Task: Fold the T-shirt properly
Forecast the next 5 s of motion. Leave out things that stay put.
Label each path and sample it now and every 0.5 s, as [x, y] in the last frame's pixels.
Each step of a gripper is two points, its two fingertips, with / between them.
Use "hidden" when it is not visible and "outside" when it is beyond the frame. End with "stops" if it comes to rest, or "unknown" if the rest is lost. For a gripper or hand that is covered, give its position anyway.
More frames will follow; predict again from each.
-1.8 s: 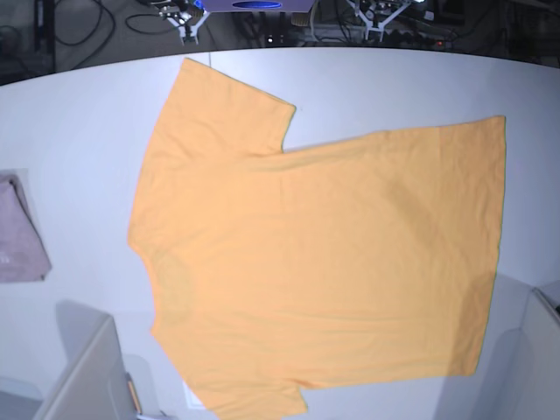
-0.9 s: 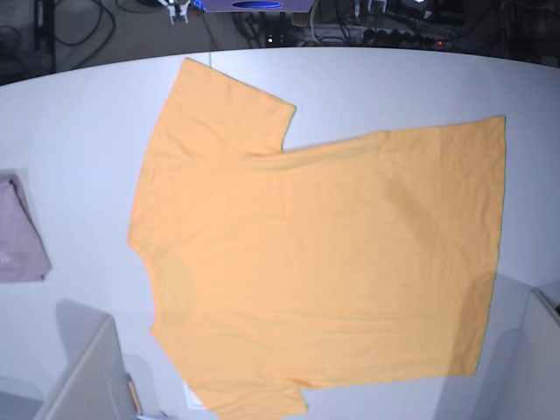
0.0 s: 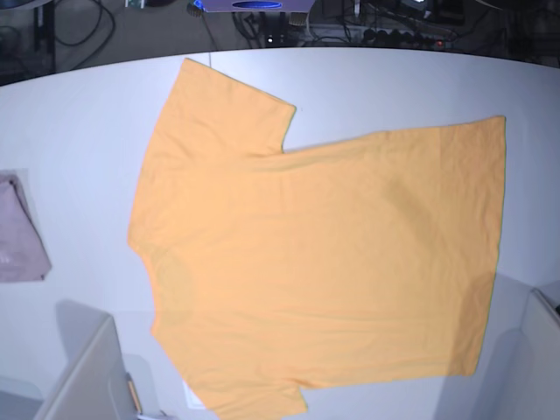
robot's left gripper: outside [463, 10]/[463, 10] [503, 54]/[480, 57] [524, 76]/[505, 87] [549, 82]/[531, 97] [535, 89]/[516, 102] [516, 111]/[502, 127] [504, 127]/[491, 143] [498, 133]/[488, 150] [493, 122]/[487, 134] [486, 115]/[477, 132]
robot's right gripper: outside [122, 59]/[122, 59] [160, 124]/[143, 113] [141, 133]/[129, 118] [174, 128]/[160, 114] [170, 114]/[170, 114] stops

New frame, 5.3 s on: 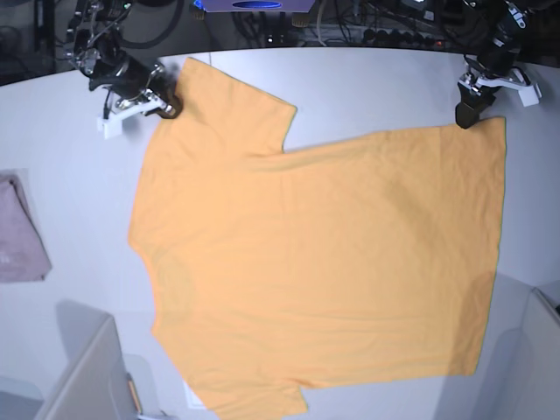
orange T-shirt: [310, 249] [310, 249] [310, 249] [310, 249] [310, 249] [316, 234] [322, 232] [326, 243] [329, 259] [331, 272] [331, 274]
robot's left gripper: [471, 103]/[460, 119] [499, 85]/[492, 104] [509, 100]/[505, 121] [496, 124]/[492, 145] [489, 137]/[487, 151] [491, 125]/[491, 126] [509, 122]/[508, 122] [509, 158]/[508, 158] [516, 177]/[515, 178] [518, 190]/[517, 191] [504, 199]/[504, 200]
robot's right gripper: [170, 113]/[170, 113] [170, 113]/[170, 113] [170, 113]/[170, 113] [170, 113]/[170, 112] [170, 113]/[170, 112] [173, 100]/[173, 100] [176, 109]/[176, 109] [177, 163]/[177, 163] [173, 217]/[172, 216] [179, 240]/[179, 240] [176, 256]/[175, 256]

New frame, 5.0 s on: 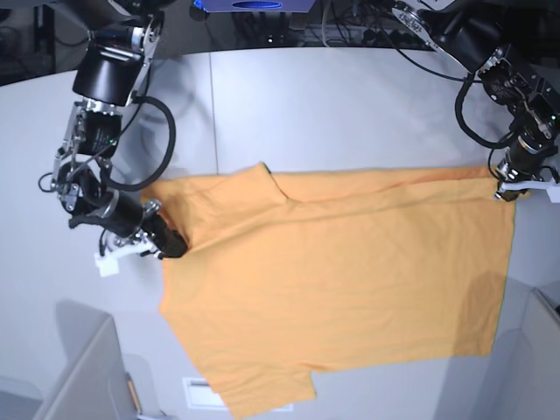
orange T-shirt: [331, 274] [330, 275] [330, 275] [330, 275] [330, 275] [330, 275] [330, 275] [328, 273] [321, 263] [332, 235] [331, 203]
robot's left gripper: [504, 199]/[504, 200] [499, 212]/[498, 213] [502, 213]/[502, 214] [490, 221]/[490, 222] [530, 212]/[516, 238] [549, 137]/[538, 166] [526, 157]/[517, 185] [518, 173]/[511, 190] [524, 181]/[523, 182] [532, 145]/[531, 146] [536, 110]/[535, 111]
robot's right gripper: [176, 256]/[175, 256] [184, 266]/[184, 266] [193, 270]/[193, 270] [189, 270]/[184, 262] [162, 249]/[154, 237] [150, 188]/[141, 168] [153, 201]/[144, 180] [158, 208]/[151, 193] [135, 190]/[135, 189] [146, 161]/[145, 160] [146, 114]/[146, 113]

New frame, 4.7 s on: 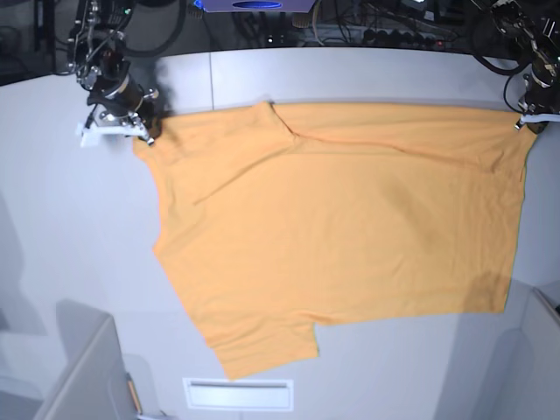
orange T-shirt: [331, 220] [331, 192] [329, 182] stops
folded mauve cloth: hidden [4, 360] [5, 341] [6, 333] [6, 331] [6, 326] stops
robot's left gripper: [535, 130]/[534, 131] [536, 104]/[535, 105] [529, 88]/[528, 89] [547, 81]/[534, 96] outside [557, 168]/[557, 168] outside/[558, 164] outside outside outside/[530, 256] [522, 232]/[486, 248]
robot's right gripper: [145, 141]/[145, 140] [146, 101]/[146, 99] [147, 89]/[146, 88] [146, 97]/[136, 81] [95, 186]/[85, 168] [136, 262]/[122, 244] [159, 290]/[140, 274] [200, 297]/[179, 284] [191, 287]/[190, 287] stops

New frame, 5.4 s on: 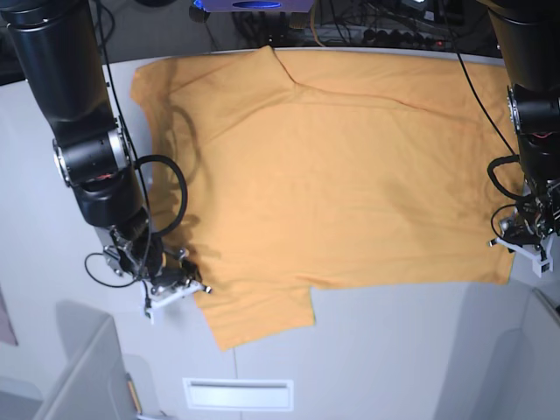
orange T-shirt: [329, 178] [330, 177] [327, 173] [327, 173] [327, 173] [327, 173] [326, 173] [323, 172] [320, 172] [318, 165] [320, 156]
robot's left gripper: [511, 232]/[502, 236] [497, 224]/[496, 225] [519, 199]/[509, 203] [551, 225]/[528, 241] [535, 237]/[509, 250] [521, 237]/[494, 250] [501, 245]/[500, 246] [490, 278]/[489, 278] [490, 279]/[488, 280] [501, 260]/[500, 260] [501, 262]/[500, 263]
robot's right gripper: [191, 286]/[191, 286] [191, 286]/[191, 286] [192, 284]/[192, 284] [194, 284]/[194, 284] [194, 284]/[194, 284] [194, 283]/[194, 282] [190, 281]/[190, 281] [166, 282]/[166, 282] [157, 289]/[157, 289] [161, 280]/[160, 280] [146, 259]/[146, 259]

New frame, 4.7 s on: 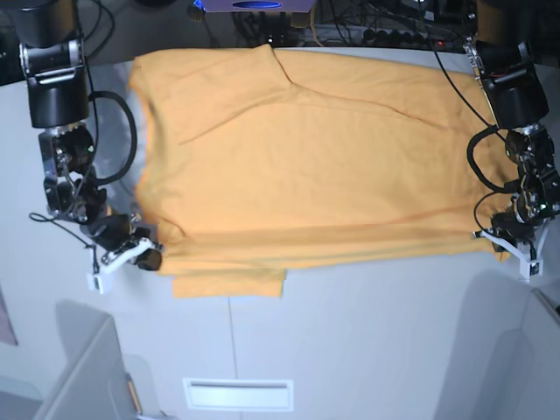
orange T-shirt: [318, 160] [321, 153] [321, 143] [321, 133] [321, 126] [320, 123] stops
robot's left gripper: [496, 248]/[495, 248] [500, 253]/[498, 253] [504, 230]/[502, 230] [514, 214]/[512, 214] [508, 198]/[506, 198] [503, 160]/[501, 160] [500, 155]/[498, 154] [519, 161]/[492, 161] [501, 143]/[501, 143] [513, 155]/[513, 155] [489, 135]/[489, 135]
robot's right gripper: [152, 272]/[152, 272] [144, 246]/[144, 246] [135, 211]/[135, 211] [146, 190]/[146, 190] [137, 157]/[137, 157] [134, 137]/[134, 137] [139, 120]/[139, 120] [123, 141]/[112, 138] [156, 128]/[155, 128] [149, 129]/[149, 129] [177, 124]/[177, 124]

